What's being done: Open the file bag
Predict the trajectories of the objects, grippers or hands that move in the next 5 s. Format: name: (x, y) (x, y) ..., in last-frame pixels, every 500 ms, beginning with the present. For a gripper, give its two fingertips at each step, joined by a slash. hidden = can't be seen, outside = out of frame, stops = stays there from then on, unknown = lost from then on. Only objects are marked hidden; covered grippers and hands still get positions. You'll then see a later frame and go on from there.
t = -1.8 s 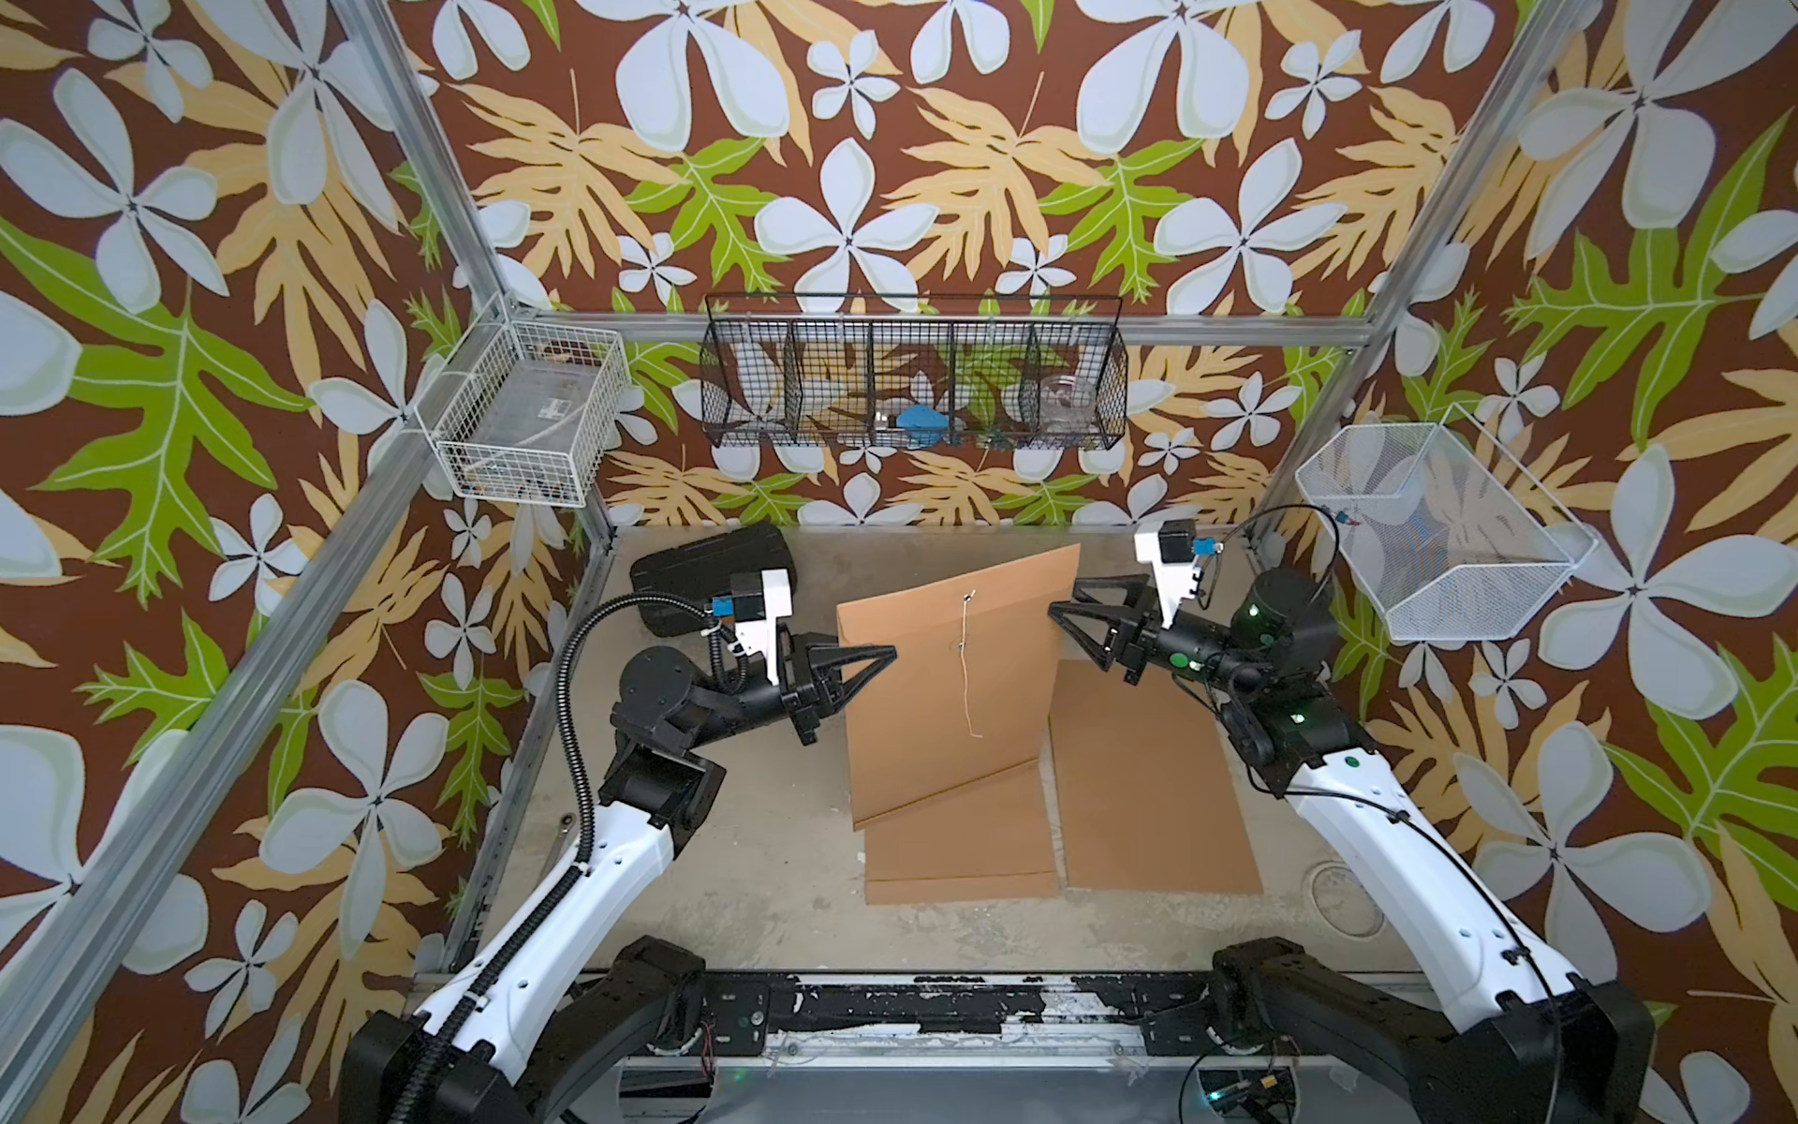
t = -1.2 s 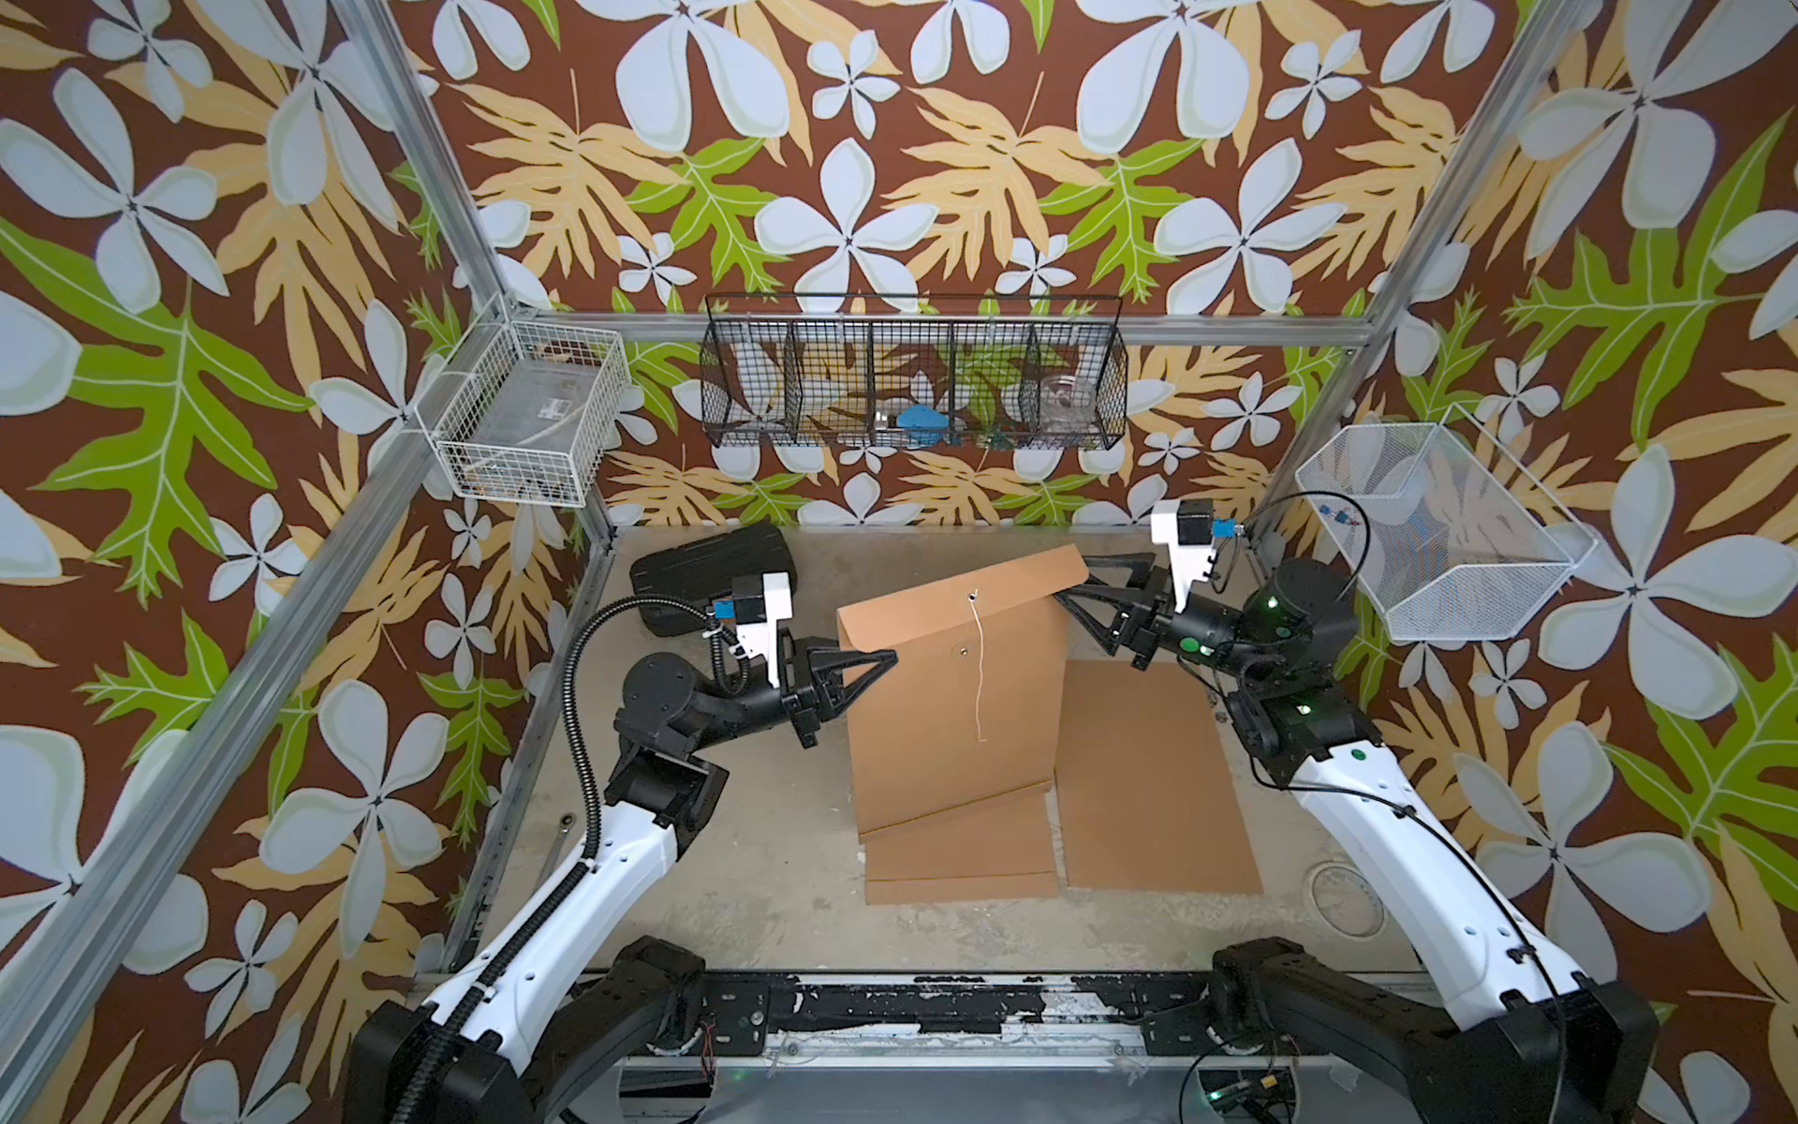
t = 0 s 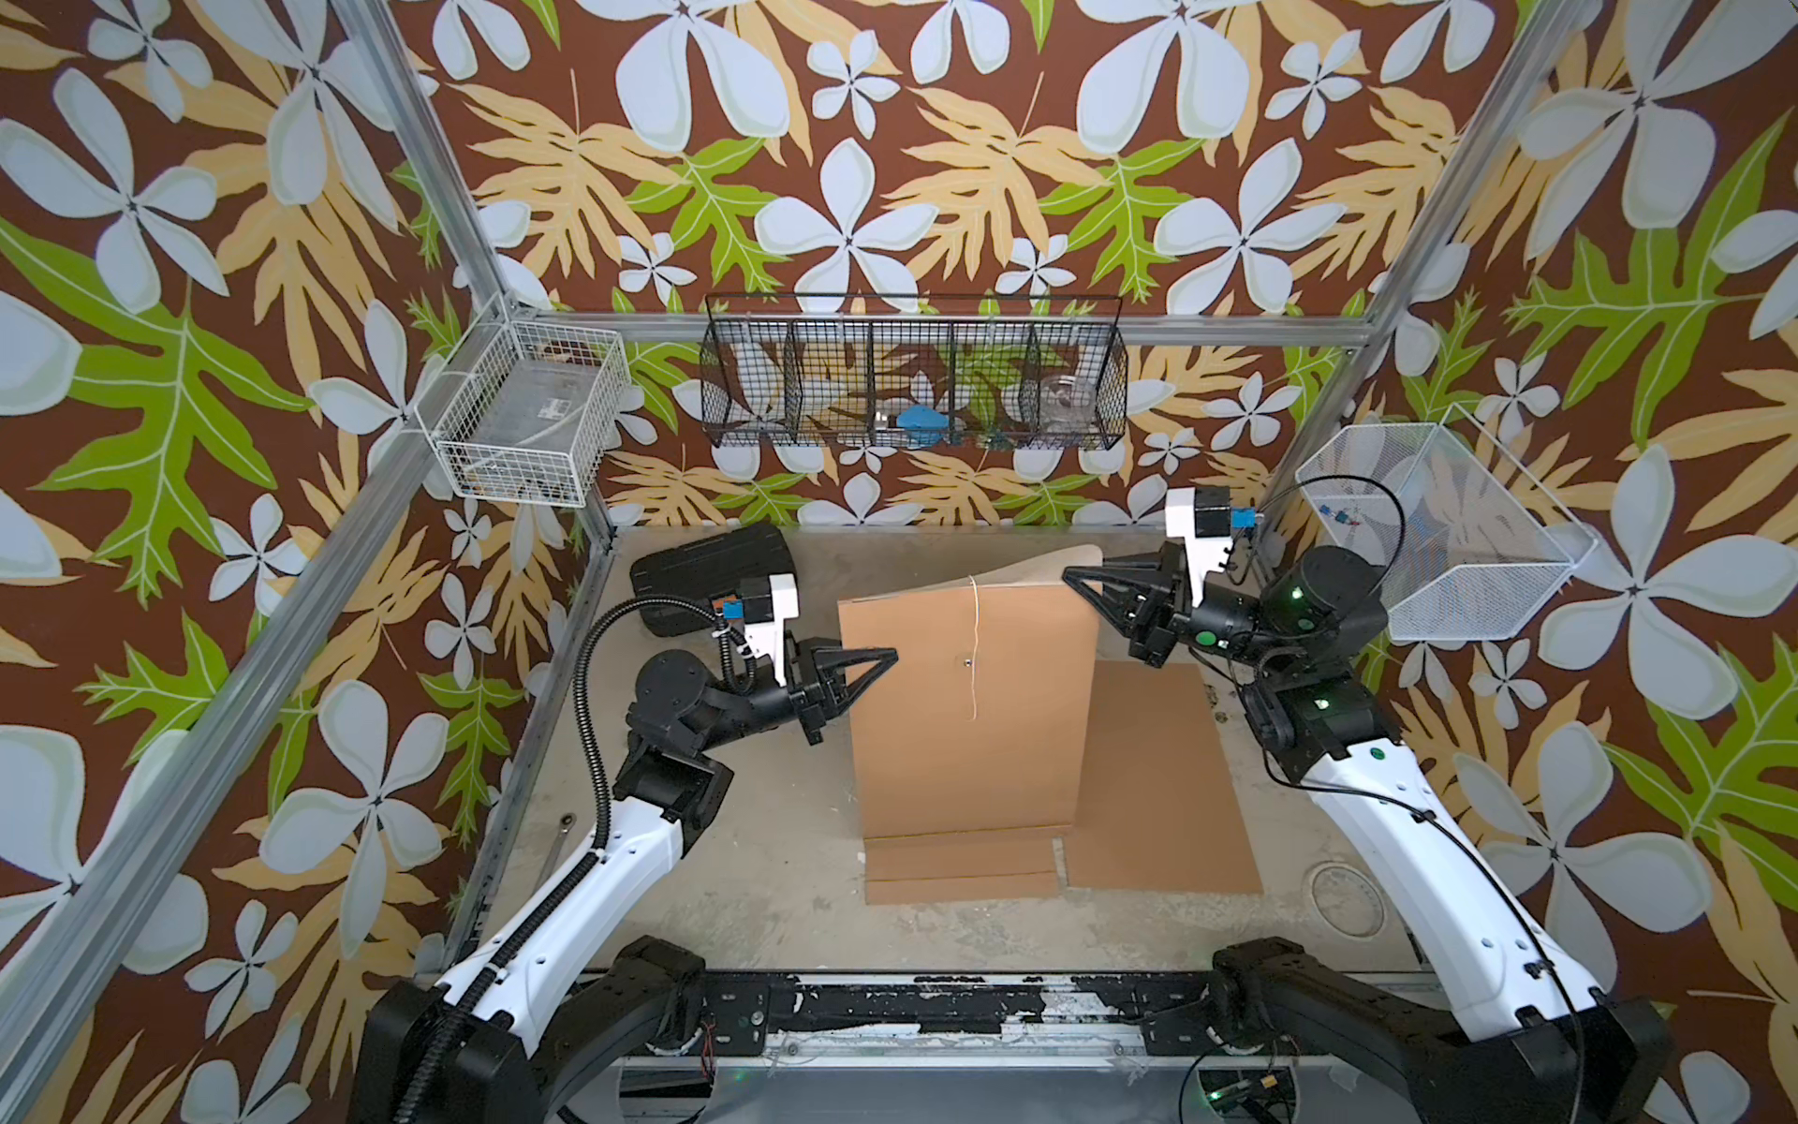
brown file bag with string: (969, 700) (970, 696) (974, 692) (972, 697) (970, 687) (964, 663) (961, 669) (952, 658) (952, 658) (943, 664) (907, 702)
robot's left gripper: (893, 652)/(894, 653) (889, 644)/(891, 650) (886, 605)/(891, 620) (891, 609)/(891, 610) (885, 604)/(885, 605) (879, 582)/(879, 583) (872, 566)/(872, 568) (861, 550)/(862, 551) (841, 544)/(853, 555) (747, 557)/(785, 573) (720, 582)/(764, 596)
robot's right gripper: (1066, 571)/(1067, 568) (1066, 574)/(1066, 573) (1064, 577)/(1064, 577) (1064, 578)/(1065, 577) (1057, 608)/(1065, 586) (1046, 615)/(1056, 591) (1045, 637)/(1052, 613) (1026, 658)/(1028, 646) (1026, 642)/(1026, 642) (1006, 635)/(1006, 635) (955, 653)/(955, 653)

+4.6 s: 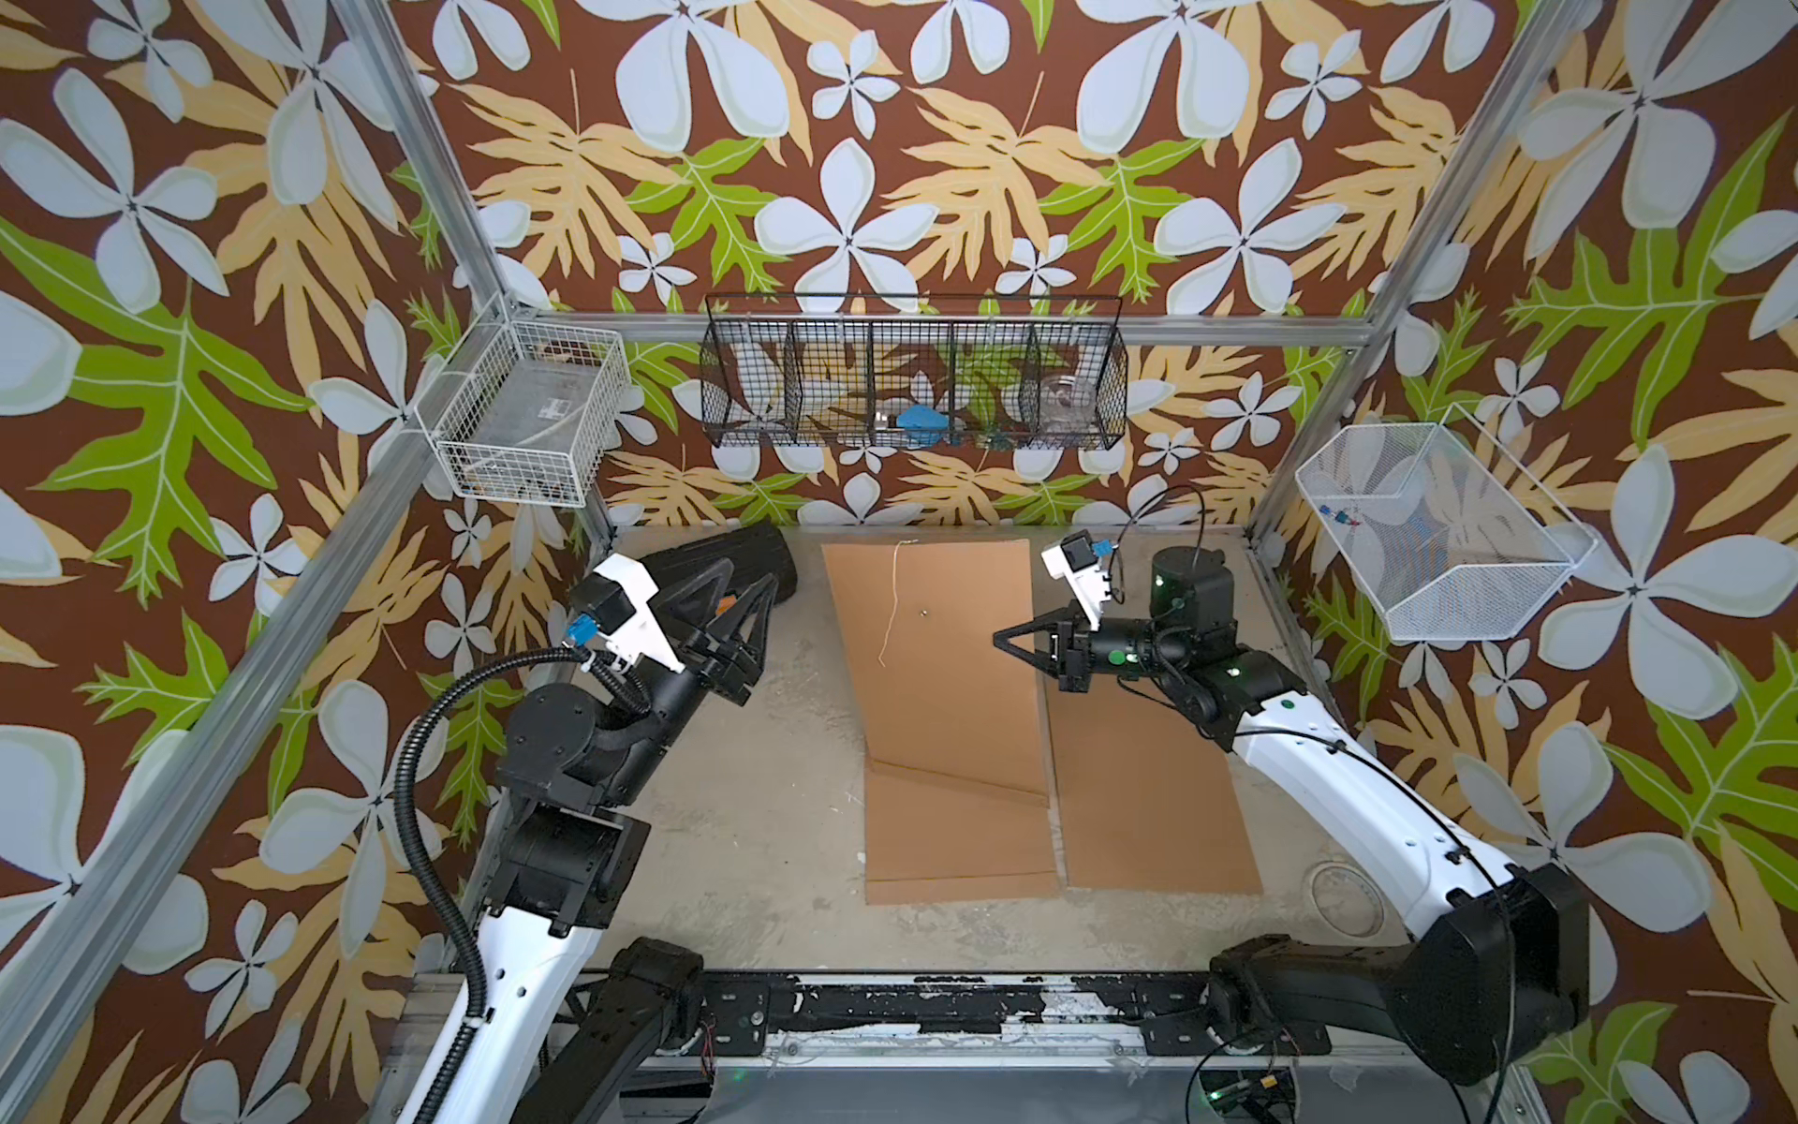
brown file bag with string: (941, 666) (899, 711) (832, 767) (795, 773) (777, 778) (775, 783) stops
robot's left gripper: (732, 563)/(774, 578) (724, 585)/(767, 600) (739, 592)/(780, 608) stops
robot's right gripper: (995, 639)/(996, 638) (942, 663)/(943, 663) (881, 708)/(882, 708) (853, 721)/(854, 721) (832, 724)/(833, 724) (838, 734)/(838, 734) (834, 728)/(834, 728) (830, 730)/(832, 730) (830, 732)/(841, 734) stops

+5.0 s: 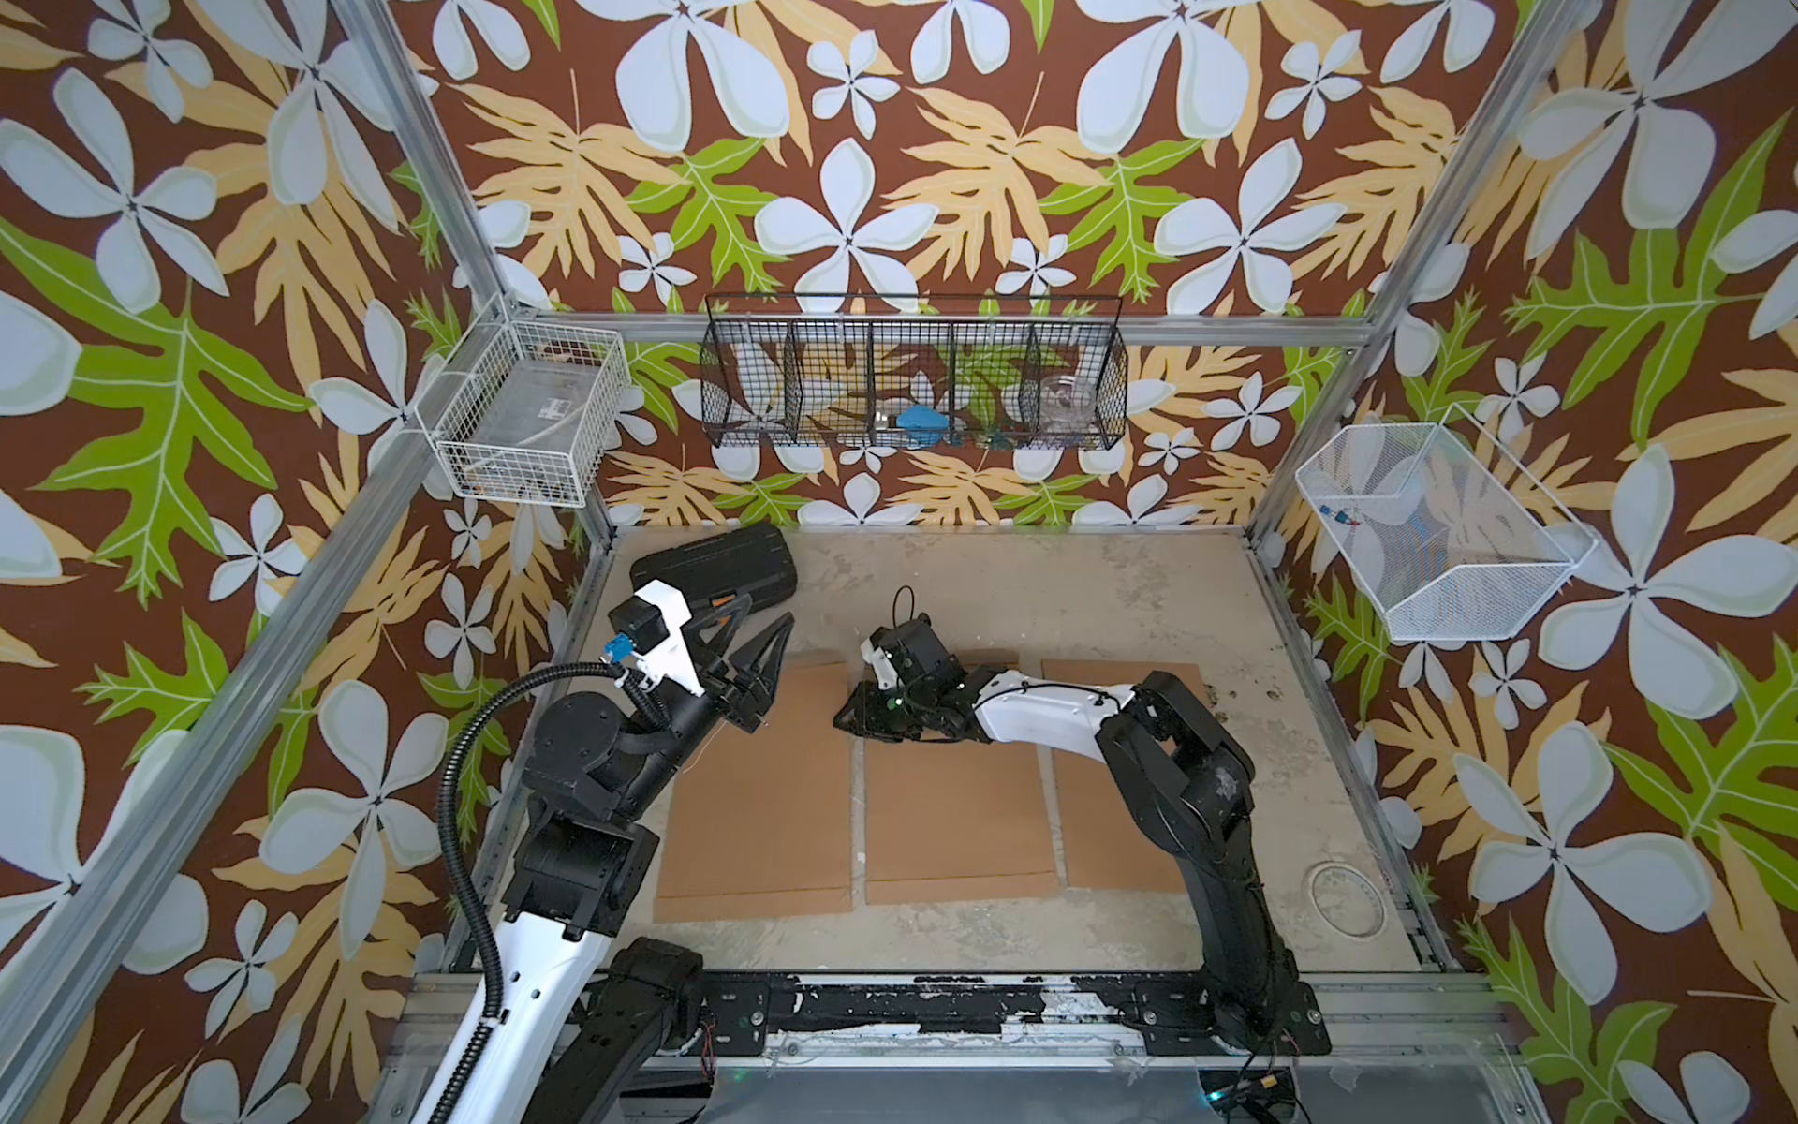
robot's left gripper: (750, 598)/(790, 616) (754, 598)/(793, 616) (829, 621)/(871, 632) (941, 683)/(999, 691) (1021, 705)/(1083, 715) (1031, 714)/(1088, 723) (1036, 717)/(1088, 726) (1037, 716)/(1088, 725) (1030, 719)/(1082, 729) (1041, 714)/(1094, 724) (1048, 716)/(1099, 725)
robot's right gripper: (834, 723)/(849, 725) (862, 715)/(876, 717) (1015, 661)/(1035, 667) (1143, 689)/(1173, 703) (1197, 700)/(1239, 725) (1221, 712)/(1259, 740) (1218, 716)/(1253, 743) stops

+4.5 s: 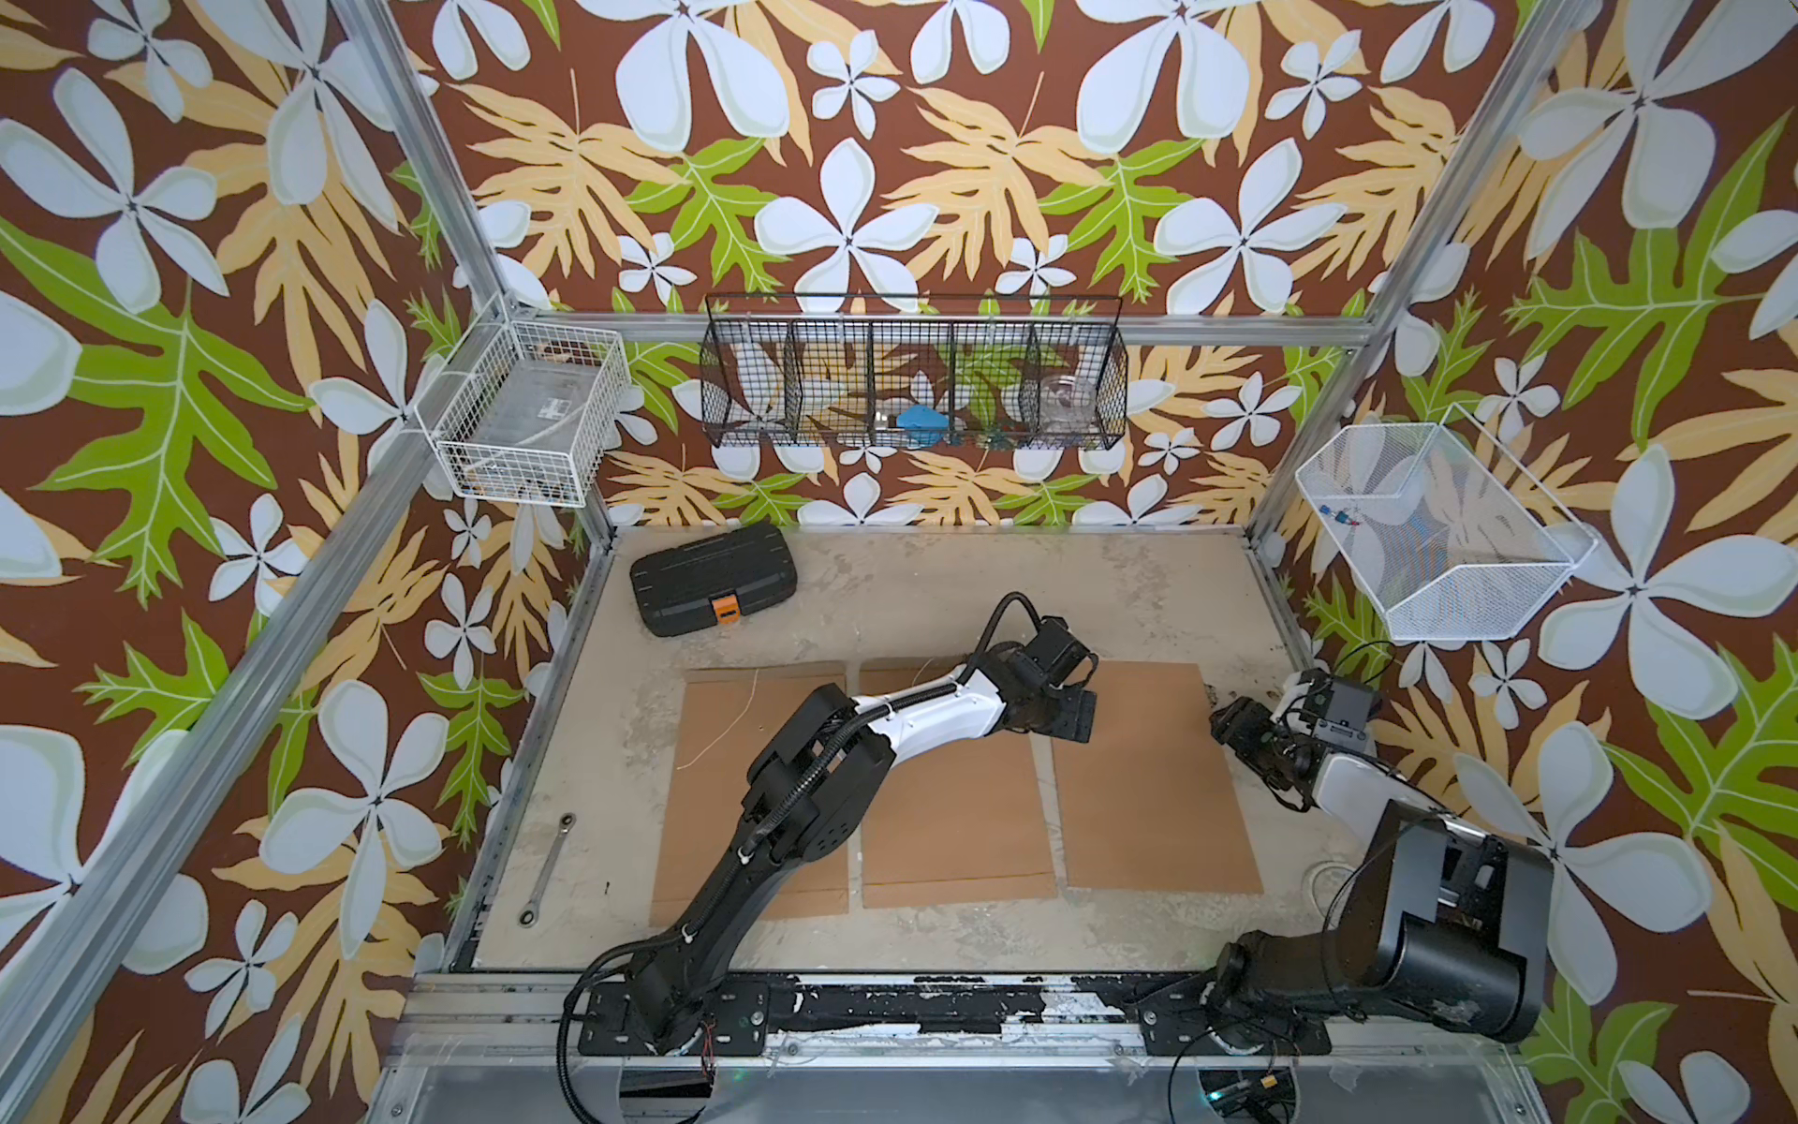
robot's left gripper: (1041, 714)/(1094, 724) (1048, 716)/(1099, 725) (1056, 721)/(1106, 727) (1066, 721)/(1114, 723) (1055, 714)/(1104, 712) (1054, 718)/(1103, 713) (1059, 722)/(1103, 714) (1064, 723)/(1100, 713) (1068, 716)/(1099, 708) (1074, 708)/(1098, 701) (1085, 701)/(1109, 694)

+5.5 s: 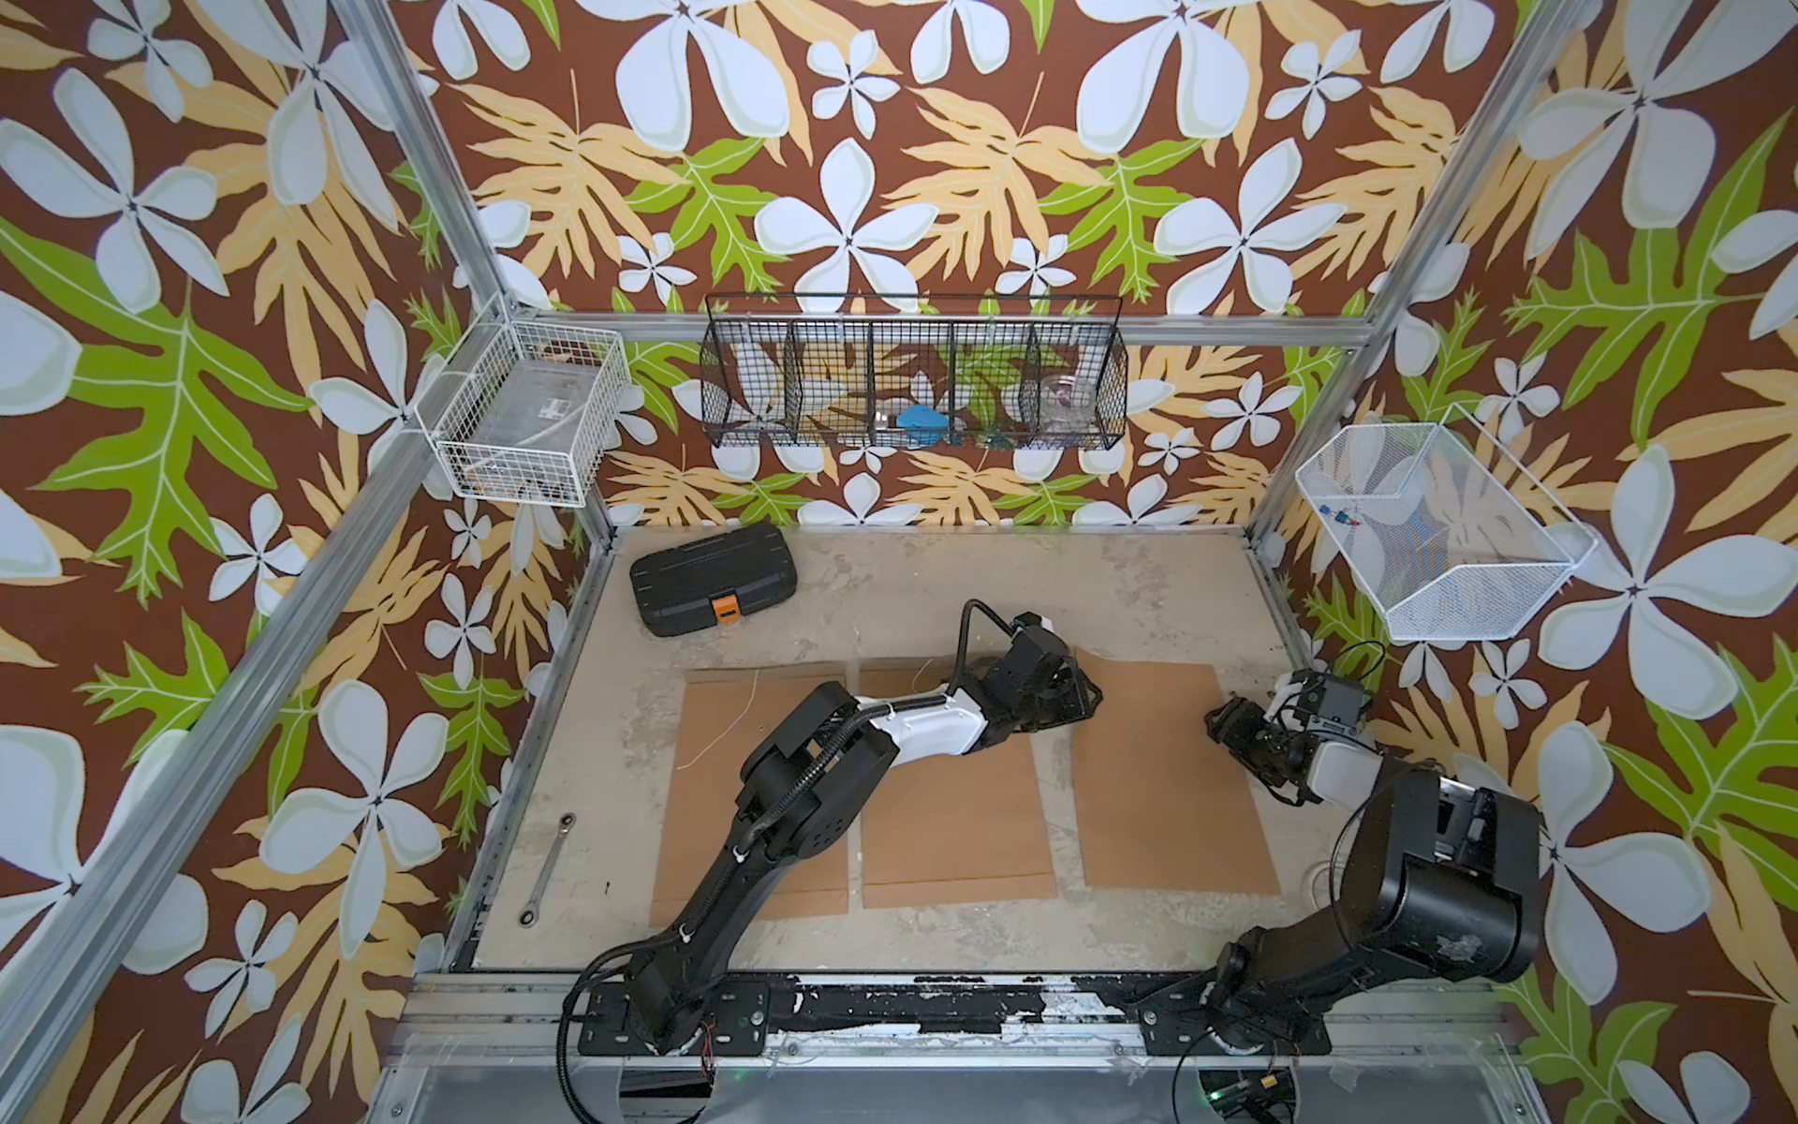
robot's left gripper: (1081, 704)/(1105, 698) (1066, 711)/(1091, 708) (1068, 711)/(1092, 709) (1075, 712)/(1077, 711) (1079, 695)/(1081, 695) (1059, 687)/(1089, 689) (1044, 701)/(1081, 704) (1055, 703)/(1090, 705) (1063, 706)/(1097, 705) stops

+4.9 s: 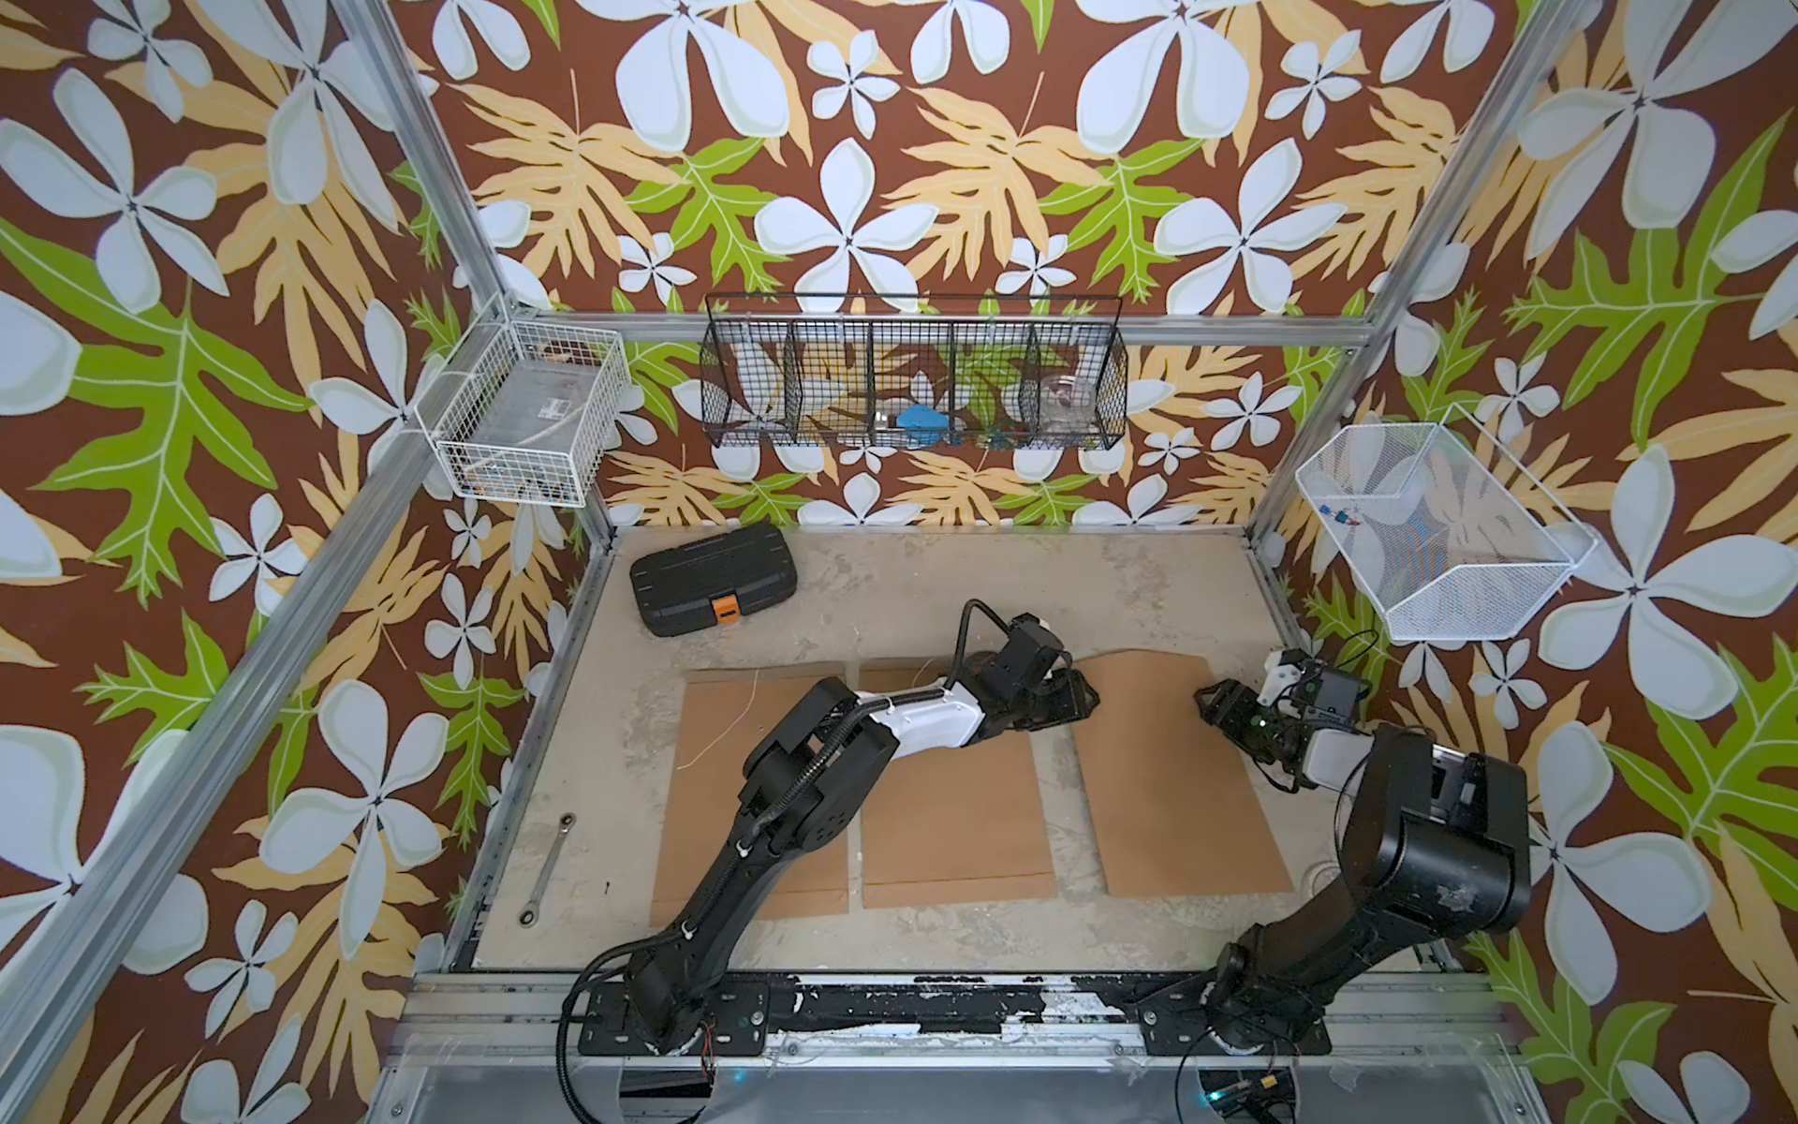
plain brown file bag: (1172, 776) (1180, 767) (1180, 764) (1170, 766) (1160, 768) (1155, 762) (1143, 686) (1028, 629) (1001, 641) (999, 650) (1010, 637)
robot's left gripper: (1071, 709)/(1101, 701) (1084, 700)/(1110, 690) (1086, 687)/(1110, 676) (1092, 681)/(1112, 668) (1097, 684)/(1118, 676) (1105, 671)/(1106, 671) (1114, 609)/(1115, 609) (1006, 573)/(1008, 573) (958, 591)/(959, 591) (937, 596)/(937, 597) (907, 577)/(908, 578)
robot's right gripper: (1194, 703)/(1224, 726) (1194, 703)/(1224, 726) (1195, 703)/(1224, 726) (1195, 702)/(1224, 725) (1195, 701)/(1224, 724) (1199, 706)/(1228, 731) (1243, 654)/(1283, 678) (1180, 636)/(1217, 643) (1104, 642)/(1131, 626) (1068, 652)/(1085, 629) (1057, 653)/(1059, 648)

